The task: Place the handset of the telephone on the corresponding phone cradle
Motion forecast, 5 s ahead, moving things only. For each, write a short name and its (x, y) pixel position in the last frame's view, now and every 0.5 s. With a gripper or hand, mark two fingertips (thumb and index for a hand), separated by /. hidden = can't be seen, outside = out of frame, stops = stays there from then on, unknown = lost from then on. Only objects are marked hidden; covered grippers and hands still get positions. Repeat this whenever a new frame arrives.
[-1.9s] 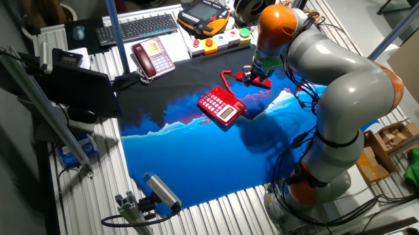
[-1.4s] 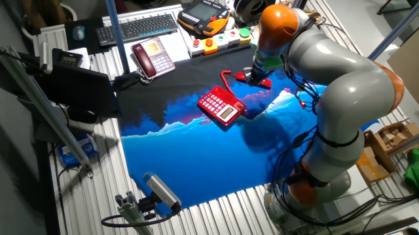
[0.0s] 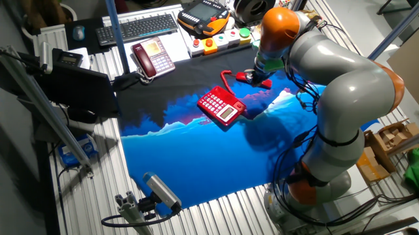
human hand: outside (137, 10)/(132, 12) (138, 9)/(134, 12) (140, 9)/(135, 12) (140, 9)/(135, 11) (141, 9)/(136, 11) (141, 9)/(136, 11) (140, 9)/(136, 11) (139, 9)/(135, 11) (144, 8)/(140, 10) (150, 7)/(145, 9)

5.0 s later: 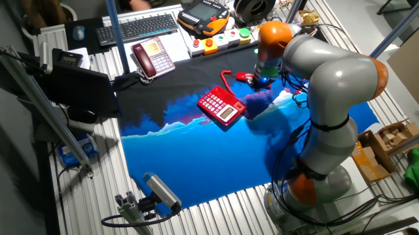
gripper: (255, 90)/(255, 90) (257, 87)/(257, 87) (260, 86)/(260, 86) (262, 86)/(262, 86) (261, 85)/(262, 85) (261, 84)/(261, 84) (257, 81)/(264, 85) (256, 78)/(263, 84) stops

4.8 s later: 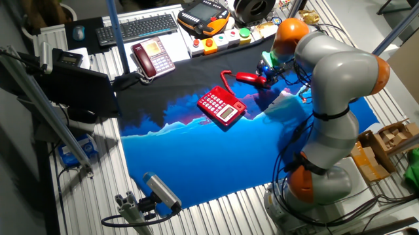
gripper: (258, 76)/(263, 84) (258, 76)/(263, 84) (258, 75)/(262, 83) (257, 73)/(259, 81) (256, 71)/(257, 80) (256, 71)/(256, 80) (255, 72)/(255, 80) stops

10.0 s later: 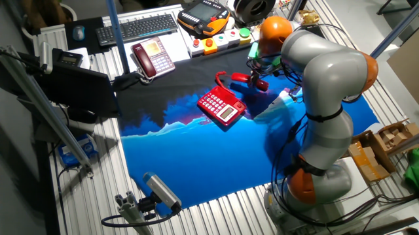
red telephone handset: (249, 81) (247, 82) (242, 85) (240, 87) (237, 90) (236, 91) (234, 93) (232, 95) stops
gripper: (251, 77)/(249, 85) (250, 78)/(247, 85) (246, 80)/(242, 87) (242, 84)/(237, 91) (239, 87)/(234, 93) (238, 88)/(233, 94) (237, 90)/(231, 96) (235, 91)/(229, 97) (233, 93)/(227, 98) stops

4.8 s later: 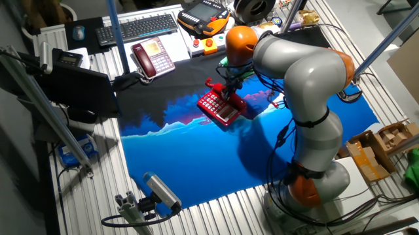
gripper: (233, 92)/(226, 98) (232, 92)/(226, 98) (232, 92)/(226, 98) (232, 92)/(226, 98) (233, 92)/(226, 98) (234, 90)/(227, 96) (235, 91)/(232, 94) (237, 91)/(237, 91) (240, 89)/(240, 89) (242, 88)/(242, 88) (243, 87)/(243, 87)

